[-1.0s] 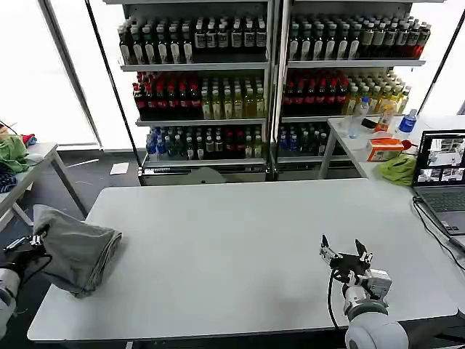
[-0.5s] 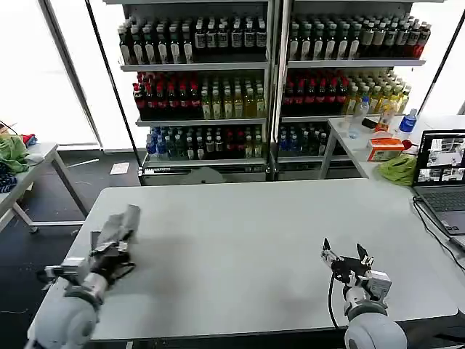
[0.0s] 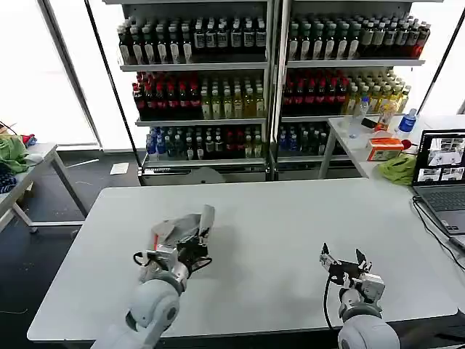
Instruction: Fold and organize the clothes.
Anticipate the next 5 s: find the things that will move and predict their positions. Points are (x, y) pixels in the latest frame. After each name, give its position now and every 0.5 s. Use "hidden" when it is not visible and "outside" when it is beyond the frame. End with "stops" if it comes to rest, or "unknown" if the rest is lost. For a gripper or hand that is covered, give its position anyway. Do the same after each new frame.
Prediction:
folded gray printed shirt: (177, 241) (208, 236) (215, 241) (222, 244) (222, 244) (222, 244) (224, 244) (244, 240) (267, 235) (275, 233) (275, 233)
robot's left gripper: (203, 232) (238, 226) (233, 220) (194, 216) (166, 221) (153, 227) (150, 228) (143, 225) (146, 227) (151, 229) (152, 232)
robot's right gripper: (342, 249) (338, 250) (321, 246) (283, 232) (263, 230) (256, 239) (258, 241) (280, 232) (309, 219) (317, 213) (292, 204)

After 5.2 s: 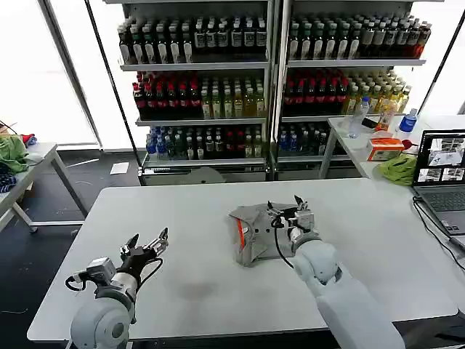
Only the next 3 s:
robot's left gripper: (150, 235) (149, 242) (148, 243) (150, 245) (147, 242) (145, 235) (140, 232)
robot's right gripper: (283, 200) (270, 206) (265, 213) (271, 207) (300, 187) (352, 202) (370, 213)

